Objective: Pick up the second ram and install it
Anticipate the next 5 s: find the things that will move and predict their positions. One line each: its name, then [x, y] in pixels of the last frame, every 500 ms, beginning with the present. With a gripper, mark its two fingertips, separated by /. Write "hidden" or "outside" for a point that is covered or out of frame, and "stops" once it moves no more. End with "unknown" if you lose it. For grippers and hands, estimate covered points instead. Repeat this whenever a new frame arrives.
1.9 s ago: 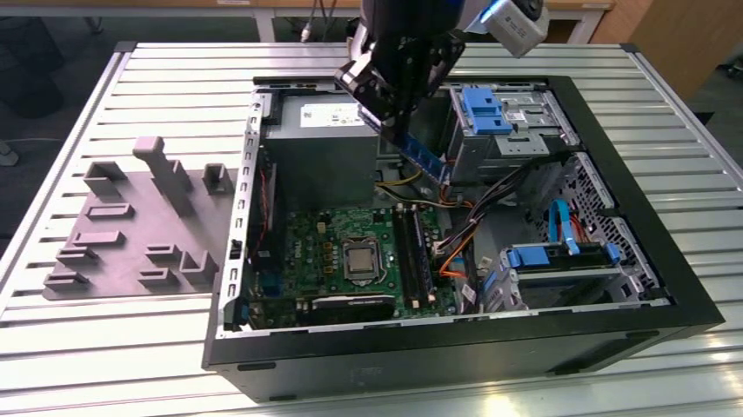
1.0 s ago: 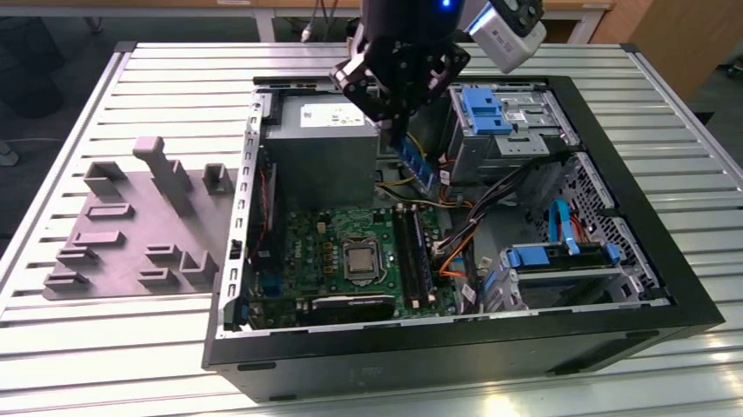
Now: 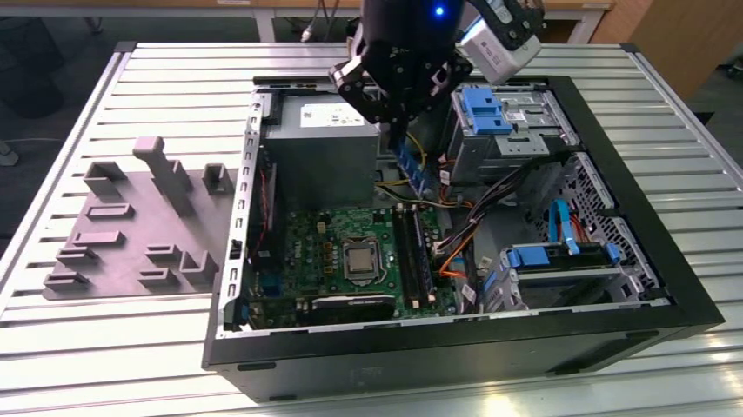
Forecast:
blue RAM stick: [399, 148] [399, 150] [397, 151] [396, 153] [397, 155] [399, 156] [401, 158] [402, 161] [403, 166] stops
gripper: [394, 147]/[391, 147] [394, 149]/[390, 149] [393, 151]/[390, 151] [393, 153]/[390, 153] [396, 155]/[392, 155] [399, 156]/[395, 156] [399, 156]/[396, 156] [401, 158]/[398, 158] stops

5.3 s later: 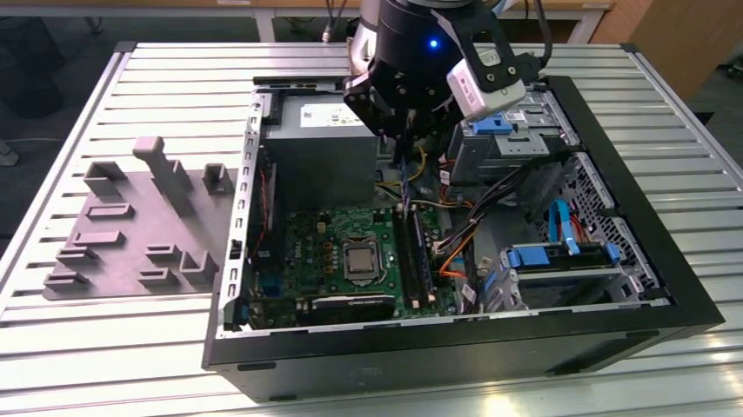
blue RAM stick: [403, 168] [404, 170] [404, 174] [404, 180] [404, 187] [405, 194] [406, 201] [407, 208] [409, 211] stops
gripper: [402, 162]/[399, 162] [402, 163]/[399, 163] [402, 166]/[399, 166] [401, 171]/[398, 171] [401, 177]/[398, 177] [402, 184]/[399, 184] [403, 191]/[400, 191] [404, 196]/[401, 196] [406, 200]/[403, 200] stops

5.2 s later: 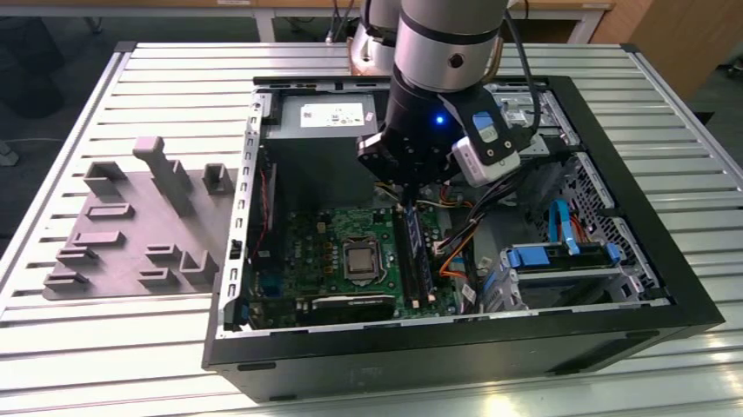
blue RAM stick: [412, 215] [411, 217] [411, 219] [411, 223] [411, 227] [412, 230] [412, 232] [412, 234] stops
gripper: [408, 203]/[405, 203] [408, 205]/[405, 205] [408, 208]/[405, 208] [408, 211]/[405, 211] [408, 214]/[405, 214] [409, 216]/[406, 216] [409, 219]/[406, 219] [409, 221]/[406, 222] [409, 222]/[406, 222] [409, 222]/[406, 222] [409, 228]/[406, 228]

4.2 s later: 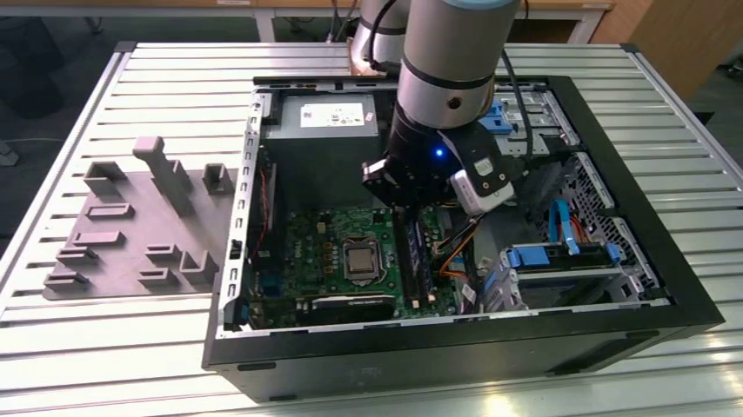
blue RAM stick: [412, 234] [413, 237] [413, 240] [413, 242] [413, 243] [413, 244] [412, 245] stops
gripper: [409, 222]/[406, 222] [409, 224]/[406, 224] [409, 231]/[406, 231] [409, 236]/[406, 236] [409, 237]/[406, 237] [409, 237]/[406, 237] [409, 238]/[406, 238] stops

